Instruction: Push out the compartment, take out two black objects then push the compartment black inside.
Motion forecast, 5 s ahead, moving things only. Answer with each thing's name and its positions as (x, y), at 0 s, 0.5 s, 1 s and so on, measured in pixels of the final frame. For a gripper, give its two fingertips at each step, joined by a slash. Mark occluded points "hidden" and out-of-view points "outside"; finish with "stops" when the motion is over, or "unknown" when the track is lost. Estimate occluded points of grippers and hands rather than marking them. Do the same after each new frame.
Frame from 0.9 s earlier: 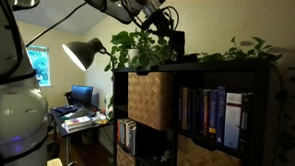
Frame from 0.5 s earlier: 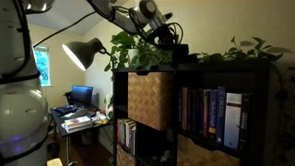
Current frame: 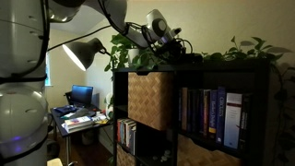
gripper: (184, 63)/(182, 64) (179, 56)/(172, 59) (175, 46)/(164, 52) (169, 48)/(157, 53) (168, 48)/(156, 54) (163, 40)/(152, 46) (155, 46)/(145, 50) (148, 57)/(142, 59) (142, 68)/(142, 68) (141, 75)/(140, 75) (142, 78)/(142, 78)

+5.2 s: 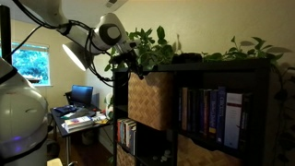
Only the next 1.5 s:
woven wicker basket: (153, 99) (154, 99) (157, 99) (160, 98)
gripper: (142, 79)/(142, 79) (145, 79)/(145, 79) (148, 80)/(147, 80) (150, 82)/(150, 82)

